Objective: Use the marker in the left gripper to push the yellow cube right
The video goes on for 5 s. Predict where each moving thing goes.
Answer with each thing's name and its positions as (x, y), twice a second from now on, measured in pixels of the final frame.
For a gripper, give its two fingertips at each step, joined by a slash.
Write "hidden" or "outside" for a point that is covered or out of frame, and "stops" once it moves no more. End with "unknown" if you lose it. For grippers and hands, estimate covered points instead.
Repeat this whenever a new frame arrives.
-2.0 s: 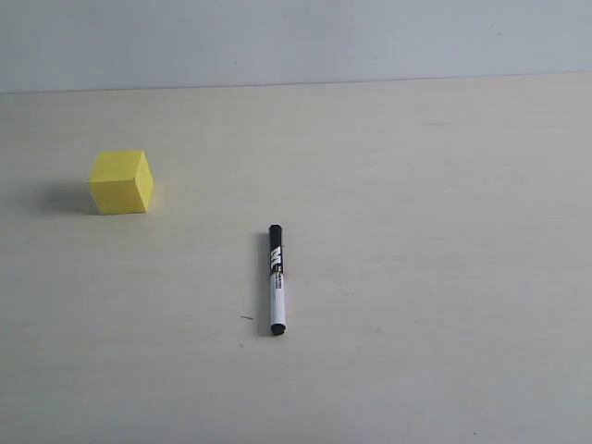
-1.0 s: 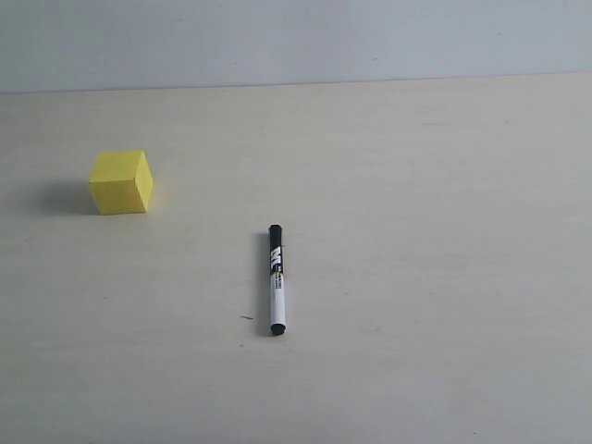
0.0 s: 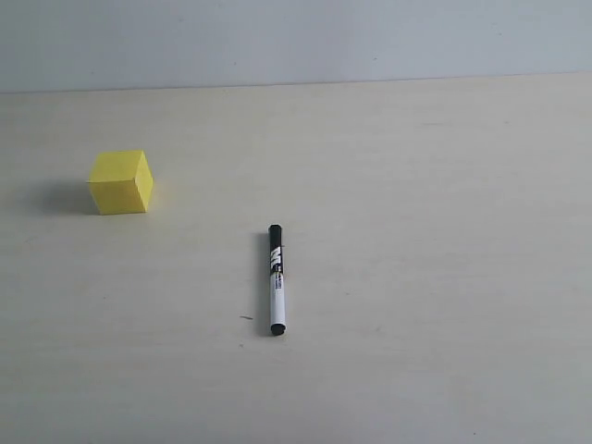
black and white marker: (277, 279) (277, 279) (277, 279) (277, 279) (277, 279) (277, 279) (277, 279) (282, 263) (299, 214) (212, 176) (98, 141)
robot's left gripper: outside outside (187, 124)/(188, 124) (231, 194)/(269, 197) (266, 259)/(314, 251) (269, 283)/(316, 276) (260, 291)/(305, 286) (265, 291)/(298, 287) (299, 233)/(316, 236) (232, 122)/(240, 137) (51, 54)/(57, 70)

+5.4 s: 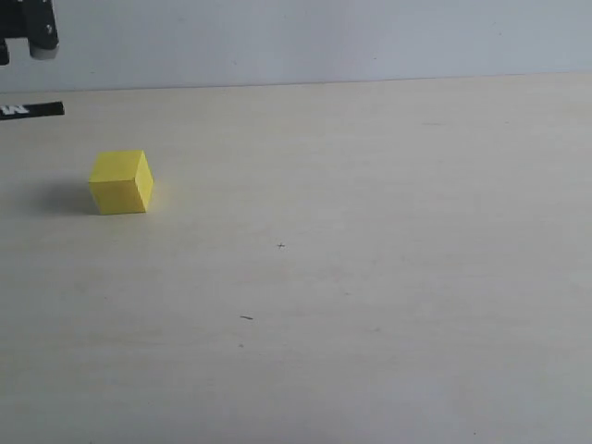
black and white marker: (7, 113) (15, 154) (18, 171) (20, 182) (36, 186) (67, 187) (56, 182) (85, 181) (102, 186) (115, 185) (146, 183)
yellow cube: (121, 182) (121, 182) (121, 182) (121, 182) (121, 182) (139, 183) (159, 185) (181, 186) (194, 187) (216, 186) (233, 184)
robot's left gripper: outside outside (24, 174)/(19, 187) (11, 180)/(6, 192) (28, 196)/(23, 208) (47, 186)/(42, 198) (54, 179)/(50, 191) (68, 180)/(63, 191) (65, 185)/(61, 197) (150, 187)/(144, 198) (125, 190)/(122, 201)

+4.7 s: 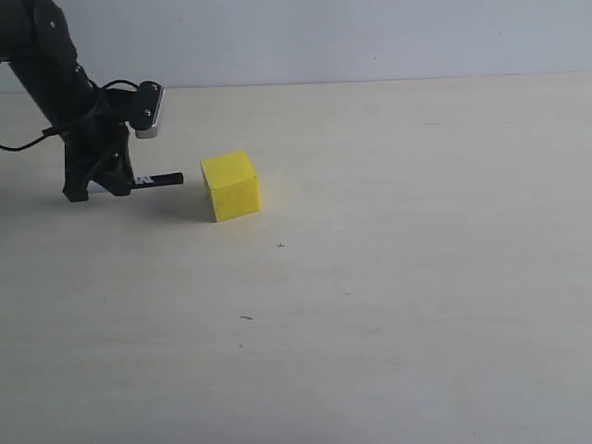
black and white marker: (130, 183) (156, 183) (154, 173) (161, 174) (167, 175) (191, 177) (214, 180) (233, 172) (237, 163) (219, 167) (230, 169)
yellow cube: (230, 185) (235, 184) (262, 181) (271, 182) (279, 182) (283, 182) (307, 182) (331, 180) (342, 178) stops
robot's left gripper: (129, 184)/(125, 196) (154, 185)/(151, 197) (153, 173)/(150, 185) (146, 175)/(142, 187) (196, 171)/(192, 182) (171, 175)/(167, 187) (245, 182)/(241, 193) (208, 182)/(207, 194) (228, 162)/(227, 174) (217, 168)/(216, 180) (228, 167)/(228, 178)

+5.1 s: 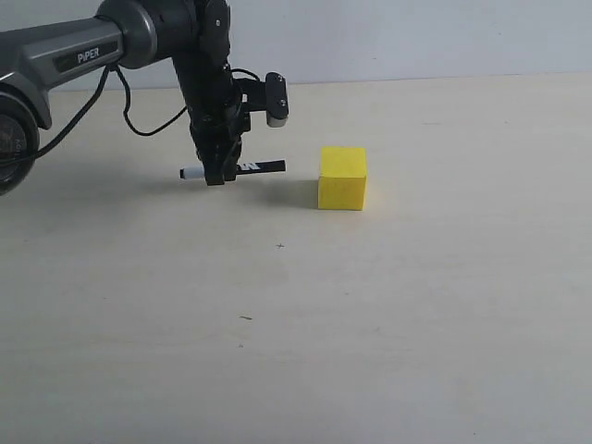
black and white marker: (232, 169) (266, 181) (266, 175) (265, 169) (310, 174) (279, 165) (299, 165) (314, 172) (334, 181) (331, 175) (344, 166)
yellow cube: (342, 178) (342, 178) (359, 178) (376, 179) (387, 176) (387, 176) (401, 175) (404, 175) (412, 178) (420, 179) (426, 177)
robot's left gripper: (230, 168)/(229, 179) (261, 178)/(259, 190) (270, 156)/(270, 168) (261, 166)/(261, 178) (303, 170)/(302, 183) (271, 164)/(273, 176) (311, 163)/(312, 176) (303, 167)/(303, 180) (318, 175)/(317, 188) (324, 173)/(324, 187) (340, 166)/(343, 180)

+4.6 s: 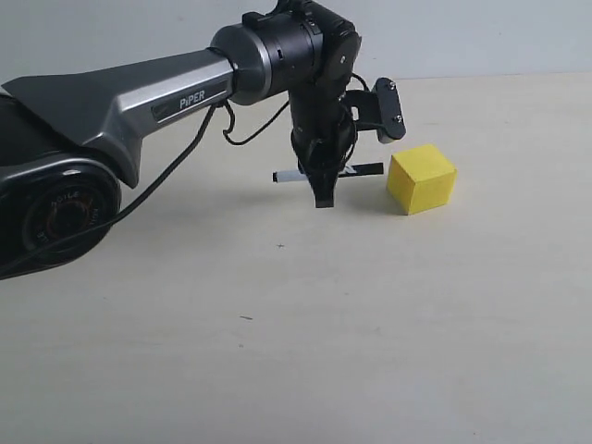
black and white marker: (328, 173) (348, 165) (344, 158) (344, 161) (348, 160) (351, 150) (350, 131) (339, 134) (313, 172) (287, 210) (275, 236)
robot's left gripper: (322, 171)/(323, 184) (342, 164)/(345, 177) (337, 154)/(340, 168) (333, 155)/(335, 169) (343, 154)/(346, 168) (345, 154)/(348, 168) (345, 151)/(349, 165) (332, 127)/(343, 139) (272, 159)/(288, 168) (244, 237)/(262, 236) (269, 239)/(286, 238)

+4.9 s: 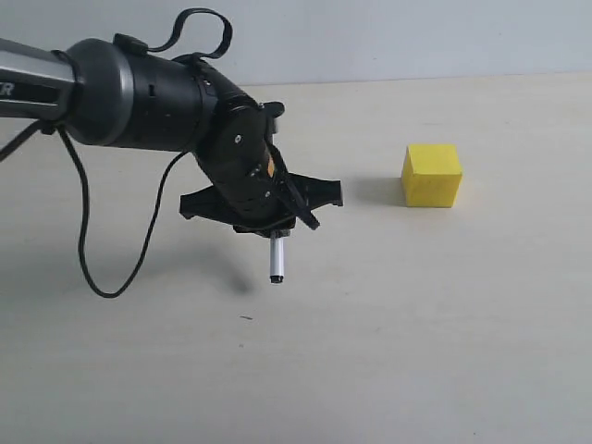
robot's left gripper: (271, 233)/(288, 232) (257, 252)/(274, 250) (268, 253)/(284, 251) (266, 254)/(285, 252) (263, 255)/(291, 251) (262, 233)/(291, 229) (252, 119)/(254, 119) (246, 87)/(247, 87) (239, 95)/(240, 95) (7, 65)/(8, 65) outside

